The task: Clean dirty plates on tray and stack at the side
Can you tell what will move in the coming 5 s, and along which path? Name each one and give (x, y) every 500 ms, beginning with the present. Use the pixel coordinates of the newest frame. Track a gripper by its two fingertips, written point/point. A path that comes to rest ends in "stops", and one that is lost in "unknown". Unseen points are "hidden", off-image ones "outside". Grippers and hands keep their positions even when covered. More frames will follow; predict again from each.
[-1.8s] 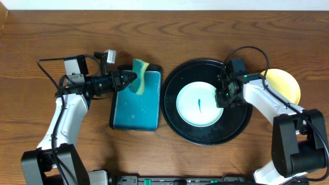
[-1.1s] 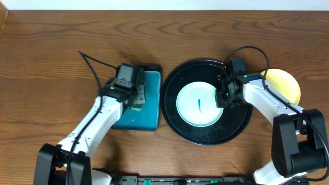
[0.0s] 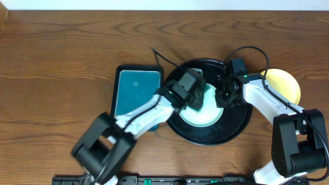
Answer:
green and yellow sponge: (197, 97) (203, 104) (197, 101) (200, 104) (196, 102) (193, 99) (199, 100) (193, 97) (181, 95) (151, 92) (138, 95)
robot's left gripper: (204, 94)/(205, 94) (205, 100)/(206, 101) (190, 97)/(191, 97) (211, 104)/(212, 104) (199, 100)/(200, 100) (192, 93)/(193, 93) (206, 101)/(207, 101) (196, 99)/(197, 99) (187, 90)/(188, 90) (148, 83)/(149, 83) (141, 88)/(143, 88)

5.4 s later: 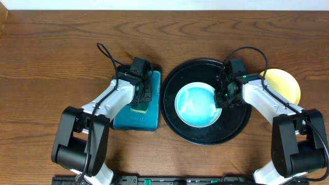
pale green plate: (198, 105) (198, 105) (197, 103) (200, 100) (210, 93) (212, 88) (208, 84) (204, 79) (217, 78) (242, 78) (257, 78)
robot's left gripper: (141, 93)/(150, 93) (133, 89)/(150, 89) (131, 95)/(149, 95) stops
robot's right gripper: (221, 103)/(221, 103) (220, 104)/(222, 104) (213, 106)/(213, 106) (222, 100)/(222, 100) (243, 91)/(243, 91) (234, 85)/(234, 85) (220, 79)/(220, 79) (221, 76)/(221, 76) (234, 76)/(234, 76) (280, 93)/(280, 93) (277, 90)/(277, 90)

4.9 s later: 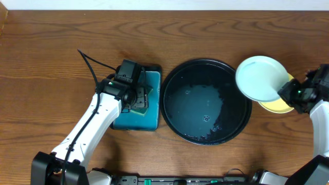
pale green plate: (262, 79) (236, 75) (228, 73) (226, 71) (229, 69) (228, 71) (229, 75) (251, 82) (273, 89) (274, 85) (272, 82)
yellow plate: (277, 91) (277, 91) (277, 91) (277, 91) (277, 91) (277, 91) (277, 91) (277, 91) (277, 91) (274, 86) (272, 83)
robot's right gripper: (282, 93)/(282, 93) (259, 76)/(259, 76) (248, 68)/(248, 68) (239, 63)/(239, 63) (243, 61)/(243, 61) (243, 60)/(243, 60) (249, 71)/(249, 71) (276, 92)/(276, 92) (288, 105)/(293, 114) (277, 97)/(284, 110) (238, 87)/(249, 93)

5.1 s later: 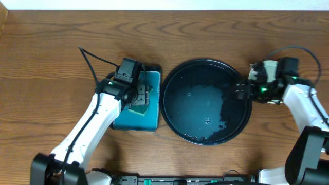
robot's left gripper: (132, 92)/(150, 92) (117, 105)/(136, 103) (111, 117)/(131, 114) (108, 116)/(127, 115) stops
robot's right gripper: (231, 89)/(244, 93) (230, 95)/(256, 97) (233, 106)/(261, 105) (235, 119)/(263, 119) (235, 121)/(263, 121) (247, 107)/(276, 109) (247, 102)/(275, 103) (239, 106)/(267, 104) stops

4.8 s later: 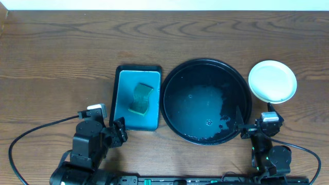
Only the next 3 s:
robot's left gripper: (108, 117)/(128, 115) (108, 117)/(128, 115) (104, 113)/(123, 112) (97, 97)/(118, 99) (101, 102)/(121, 103) stops

